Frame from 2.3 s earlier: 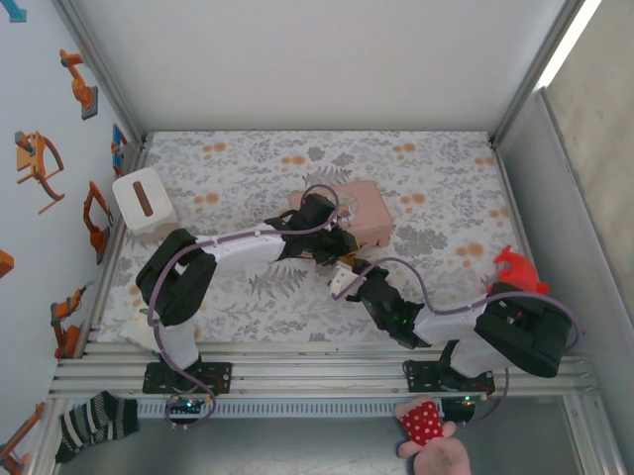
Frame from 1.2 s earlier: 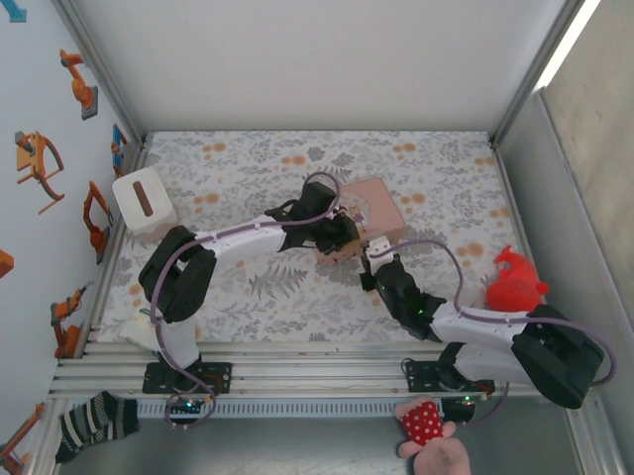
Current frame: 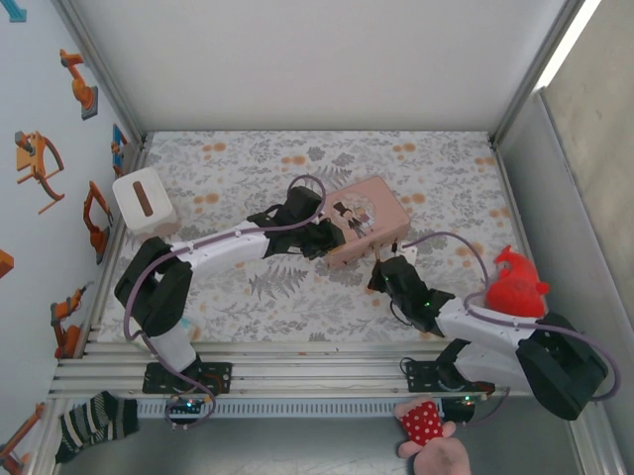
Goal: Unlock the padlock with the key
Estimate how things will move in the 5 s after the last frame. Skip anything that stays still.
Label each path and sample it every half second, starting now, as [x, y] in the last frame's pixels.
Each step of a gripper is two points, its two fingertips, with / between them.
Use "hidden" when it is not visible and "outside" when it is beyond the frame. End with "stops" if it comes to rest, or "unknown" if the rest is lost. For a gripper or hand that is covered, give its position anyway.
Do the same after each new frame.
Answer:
pink tin box: [361, 220] [365, 220] [369, 221] [369, 221] [369, 221] [369, 221] [369, 221] [359, 215] [347, 209] stops
small brass padlock: [377, 257] hidden hidden [385, 253] [385, 253] [385, 252] [385, 253] [374, 249] [359, 244] stops
small silver key: hidden hidden hidden [382, 263] [382, 263] [382, 263] [382, 263] [372, 260] [357, 254] stops
robot's left gripper: [341, 245]/[344, 243] [337, 241]/[340, 239] [334, 239]/[338, 237] [333, 234]/[337, 232] [349, 228]/[355, 227] [349, 232]/[355, 230] [339, 231]/[347, 229] [327, 232]/[336, 230] [323, 231]/[333, 229] stops
robot's right gripper: [379, 266]/[379, 266] [379, 265]/[379, 265] [382, 262]/[384, 264] [401, 259]/[410, 268] [391, 257]/[400, 262] [385, 253]/[395, 257] [408, 244]/[416, 249] [387, 231]/[394, 236] [374, 231]/[382, 234] [362, 251]/[367, 255] [358, 245]/[362, 249]

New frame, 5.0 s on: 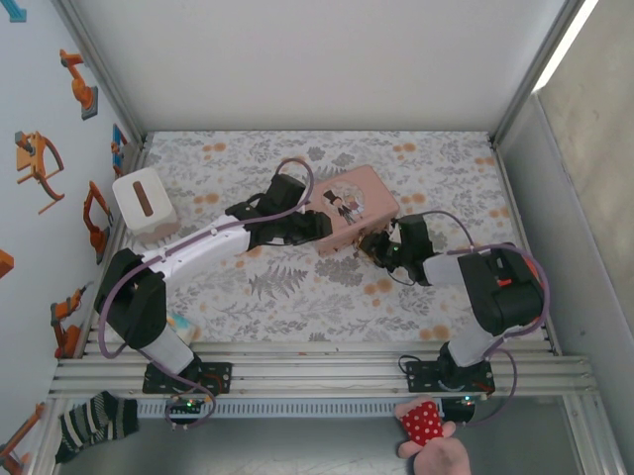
small brass padlock: [360, 244] [359, 245] [357, 245] [360, 244] [366, 242] [376, 239] [376, 260] [367, 282] stops
small silver key: [357, 254] hidden hidden hidden hidden hidden [370, 267] [360, 289] stops
robot's left gripper: [319, 233]/[330, 230] [317, 236]/[329, 233] [317, 236]/[328, 234] [317, 236]/[328, 234] [317, 236]/[328, 234] [316, 235]/[327, 233] [290, 235]/[303, 233] [255, 249]/[268, 247] [207, 244]/[243, 241] [149, 252]/[185, 240] [156, 242]/[191, 233]
robot's right gripper: [358, 245]/[362, 249] [356, 249]/[360, 253] [357, 250]/[357, 251] [357, 249]/[357, 250] [361, 245]/[361, 245] [372, 242]/[372, 242] [375, 268]/[375, 268] [363, 292]/[365, 292] [373, 238]/[402, 243] [433, 231]/[467, 239] [438, 223]/[469, 230]

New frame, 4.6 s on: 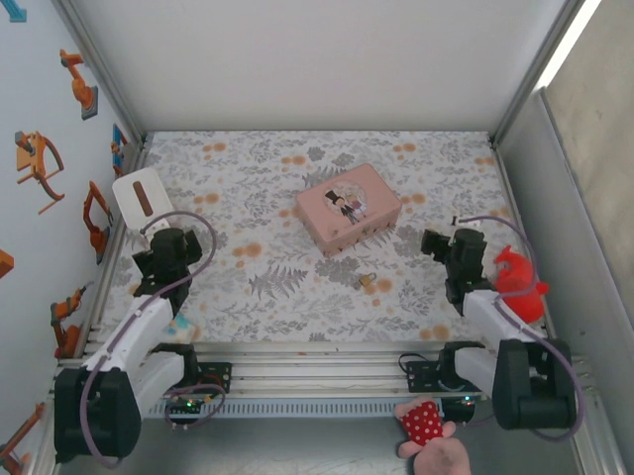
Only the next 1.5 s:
robot's left gripper: [147, 249]/[182, 236] [158, 236]/[193, 228] [168, 223]/[202, 218] [168, 223]/[202, 219]
robot's right gripper: [433, 232]/[467, 239] [438, 219]/[468, 225] [433, 222]/[463, 228] [431, 221]/[464, 227]

